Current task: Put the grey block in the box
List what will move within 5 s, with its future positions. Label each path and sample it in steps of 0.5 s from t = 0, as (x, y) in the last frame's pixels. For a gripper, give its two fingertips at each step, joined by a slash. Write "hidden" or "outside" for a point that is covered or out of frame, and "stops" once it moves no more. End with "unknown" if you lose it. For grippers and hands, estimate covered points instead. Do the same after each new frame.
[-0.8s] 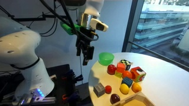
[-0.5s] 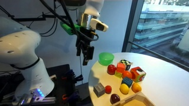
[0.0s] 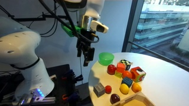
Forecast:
grey block: (99, 90) (99, 90) (99, 90) (99, 90) (99, 90) (99, 90) (99, 90) (100, 89) (106, 89) (116, 90) (127, 101)
small red toy strawberry: (108, 90) (108, 90) (108, 90) (108, 90) (108, 90) (108, 90) (108, 90) (108, 90) (109, 90) hidden (114, 87)
gripper: (84, 66)/(79, 58) (90, 70)/(84, 62) (95, 76)/(89, 67) (98, 83)/(92, 73) (100, 87)/(94, 77) (102, 90)/(95, 81) (102, 93)/(96, 83) (102, 91)/(98, 85) (108, 88)/(103, 82) (119, 92)/(114, 85) (130, 103)/(125, 95)

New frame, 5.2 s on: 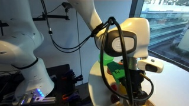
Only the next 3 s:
grey block: (132, 105) hidden (144, 105) stops
gripper: outside/(130, 99) outside/(136, 102) outside/(131, 94) (131, 93)/(122, 82) (120, 79)/(112, 69) (113, 66)/(106, 58) (110, 54)/(103, 47)

